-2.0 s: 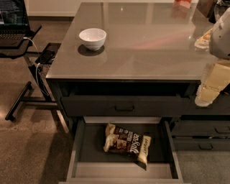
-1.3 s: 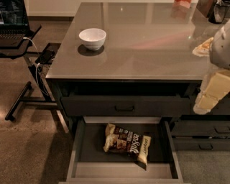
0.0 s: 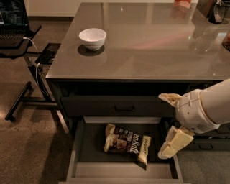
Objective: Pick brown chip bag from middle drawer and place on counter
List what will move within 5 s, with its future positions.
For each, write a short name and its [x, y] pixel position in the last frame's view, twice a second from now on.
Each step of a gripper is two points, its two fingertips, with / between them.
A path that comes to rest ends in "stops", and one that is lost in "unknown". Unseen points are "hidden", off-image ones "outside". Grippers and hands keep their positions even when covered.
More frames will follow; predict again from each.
robot gripper: [159, 96]/[160, 156] [152, 104]/[152, 160] [149, 110]/[145, 162] [148, 115]/[140, 161] [146, 119]/[135, 161] [145, 122]/[133, 161] [144, 125]/[131, 162] [143, 127]/[130, 161] [141, 129]/[128, 161] [137, 131]/[124, 162] [133, 135]/[124, 158]

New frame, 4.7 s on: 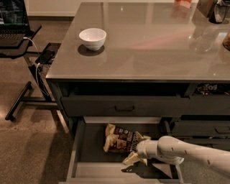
brown chip bag: [127, 143] [126, 144] [126, 144] [126, 144] [127, 143] [129, 141] [134, 137] [141, 133] [146, 123] [150, 104] [154, 72]
robot gripper: [136, 132]/[123, 163] [132, 137]/[124, 156] [130, 140]/[125, 152] [129, 143]/[126, 150] [130, 142]/[128, 147] [133, 140]/[131, 145] [140, 136]/[138, 141] [150, 130]/[146, 137] [155, 119]/[151, 127] [160, 101]/[155, 108] [165, 71]/[158, 76]

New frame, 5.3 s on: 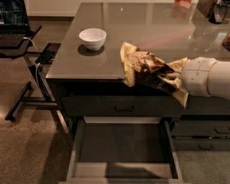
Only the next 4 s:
brown chip bag: [153, 72] [153, 61] [149, 46] [143, 37] [141, 35] [142, 38] [142, 40] [143, 39] [143, 38]
robot gripper: [165, 71]/[158, 76] [164, 62]/[157, 66] [159, 47]/[153, 50] [151, 38]/[147, 41] [148, 35]/[144, 37] [148, 36]/[144, 39] [149, 38]/[145, 41] [149, 36]/[144, 43] [149, 30]/[142, 50]

